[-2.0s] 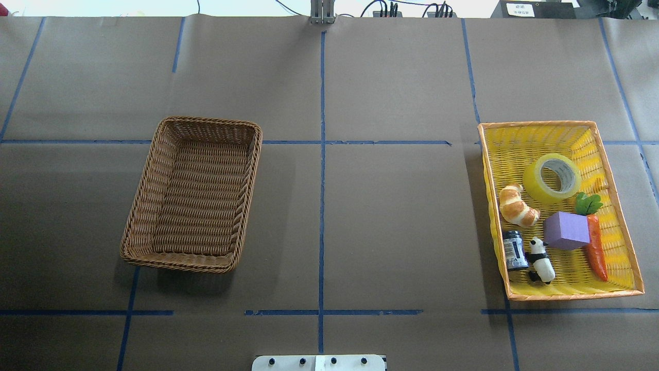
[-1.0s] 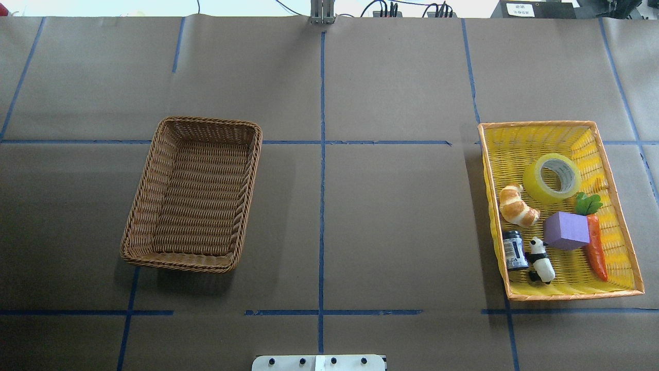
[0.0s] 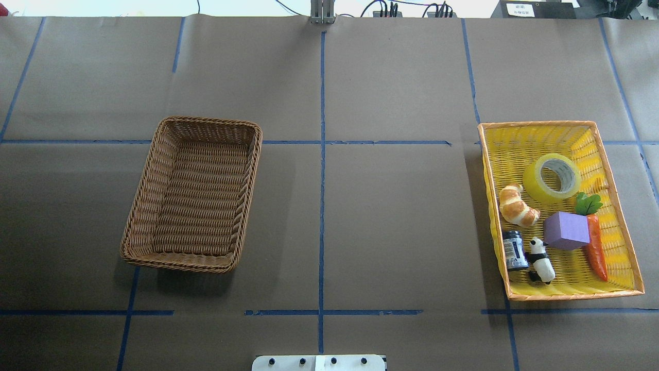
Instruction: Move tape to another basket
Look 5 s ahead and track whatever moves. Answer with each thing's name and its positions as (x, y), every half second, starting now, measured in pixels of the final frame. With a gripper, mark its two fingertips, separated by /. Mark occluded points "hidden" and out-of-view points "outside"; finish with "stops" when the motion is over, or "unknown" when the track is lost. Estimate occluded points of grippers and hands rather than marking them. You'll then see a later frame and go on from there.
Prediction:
yellow tape roll: (552, 177) (552, 177) (552, 177) (552, 177) (552, 177) (552, 177) (552, 177) (553, 177) (543, 173) (516, 161) (489, 150)
robot's right gripper: outside outside (637, 119)/outside (573, 144)/(609, 145) (556, 164)/(591, 163) (557, 171)/(592, 170) (554, 178)/(588, 177) (558, 179)/(579, 178) (564, 177)/(572, 177) (562, 151)/(569, 151) (524, 137)/(530, 139)

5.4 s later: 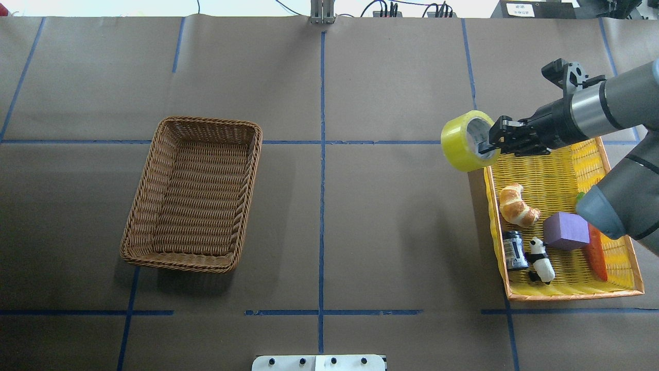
yellow tape roll: (470, 141) (417, 152) (400, 148) (377, 153) (349, 192) (336, 214) (328, 223) (319, 234) (312, 237) stops
robot's left gripper: outside outside/(25, 130) (111, 135)/(136, 111) (204, 159)/(224, 124) (230, 173)/(234, 124) (264, 199)/(261, 143) (291, 221)/(290, 165) (304, 227)/(303, 171) (313, 230)/(312, 172) (316, 233)/(316, 176) (319, 231)/(319, 182)
robot's right gripper: (480, 149)/(486, 152) (422, 166)/(428, 170) (408, 163)/(413, 167) (382, 166)/(386, 172) (346, 207)/(349, 213) (335, 228)/(338, 233) (329, 235)/(332, 240) (321, 246)/(324, 251) (312, 249)/(315, 254) stops

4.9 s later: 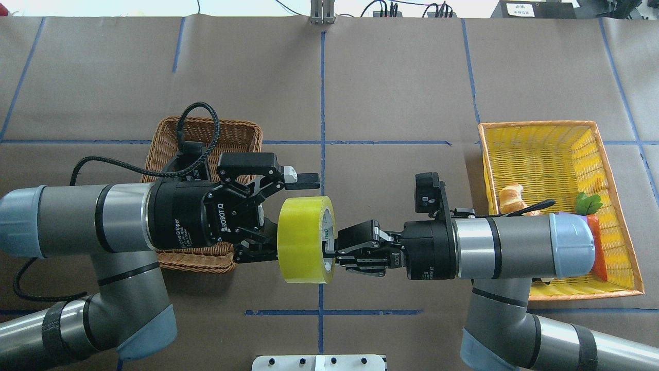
yellow tape roll: (307, 239) (308, 238) (308, 237) (309, 236) (277, 207) (241, 174) (207, 145) (197, 148) (190, 157) (188, 173) (187, 189)
robot's left gripper: (318, 232)/(318, 181) (323, 224)/(323, 190) (325, 214)/(325, 202) (324, 213)/(324, 201) (292, 174)/(291, 162) (245, 130)/(246, 118) (226, 127)/(230, 119) (218, 135)/(224, 129) (214, 151)/(221, 148) (215, 180)/(223, 179) (209, 191)/(217, 191)
robot's right gripper: (308, 251)/(311, 256) (309, 249)/(312, 254) (307, 240)/(315, 253) (311, 232)/(323, 256) (314, 229)/(326, 254) (338, 195)/(351, 221) (396, 132)/(417, 155) (450, 127)/(477, 141) (517, 131)/(550, 134) (578, 131)/(614, 127) (628, 137)/outside

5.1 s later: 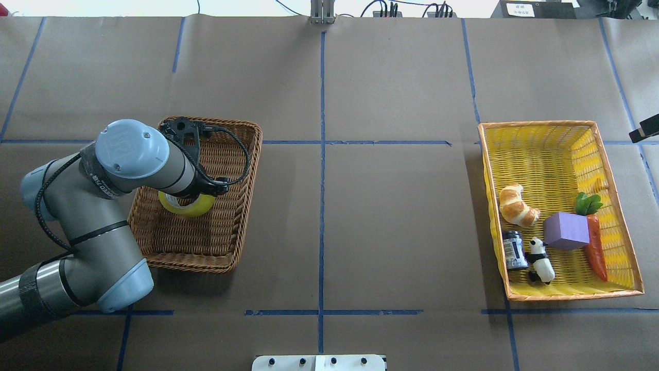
robot's left gripper: (208, 191)/(217, 191) (187, 182)/(226, 185) (133, 157)/(177, 165) (27, 130)/(71, 140) outside outside outside outside outside stops
robot's right gripper: (633, 138)/outside (651, 137)/outside outside outside outside outside stops

